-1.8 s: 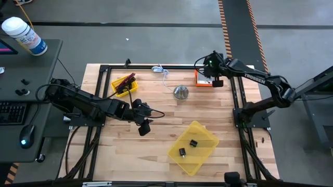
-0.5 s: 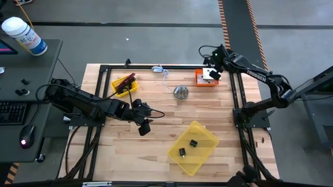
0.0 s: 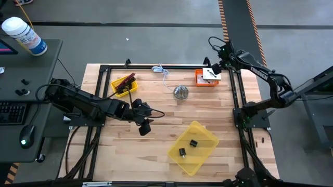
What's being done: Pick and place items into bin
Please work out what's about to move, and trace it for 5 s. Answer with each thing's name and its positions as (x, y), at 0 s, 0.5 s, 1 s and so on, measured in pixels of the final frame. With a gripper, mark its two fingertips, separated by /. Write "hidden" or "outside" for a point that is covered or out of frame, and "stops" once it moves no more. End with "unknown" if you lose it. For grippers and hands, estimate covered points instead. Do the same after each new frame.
white product box: (212, 74) (212, 74) (212, 74) (212, 74) (212, 74) (212, 74) (211, 74) (206, 79) stops
robot's left gripper: (152, 115)/(153, 120) (153, 114)/(155, 119) (154, 113)/(155, 119) (155, 111)/(157, 116) (155, 111)/(157, 115) (155, 110)/(157, 115) (155, 110)/(157, 115) (155, 110)/(157, 115) (155, 110)/(157, 114) (159, 103)/(161, 108) (163, 102)/(165, 107)
robot's right gripper: (223, 64)/(223, 64) (217, 69)/(217, 69) (207, 75)/(207, 75) (203, 76)/(203, 76) (209, 71)/(209, 71) (223, 67)/(223, 67) (222, 69)/(222, 69) (218, 72)/(218, 72) (217, 67)/(217, 67) (203, 79)/(203, 79) (196, 104)/(196, 104)

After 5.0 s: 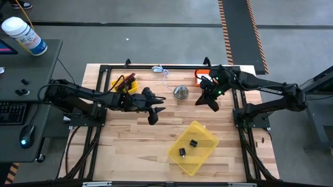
robot's left gripper: (163, 102)/(165, 107) (164, 100)/(164, 101) (143, 96)/(143, 96) (133, 99)/(133, 99) (132, 100)/(132, 100) (131, 102)/(131, 102) (131, 103)/(131, 103) stops
robot's right gripper: (196, 104)/(196, 104) (195, 100)/(195, 100) (195, 97)/(195, 97) (196, 90)/(196, 90) (197, 91)/(197, 91) (196, 92)/(196, 91) (196, 93)/(196, 93) (196, 102)/(196, 102) (203, 102)/(203, 102) (209, 103)/(209, 103) (212, 104)/(212, 104)

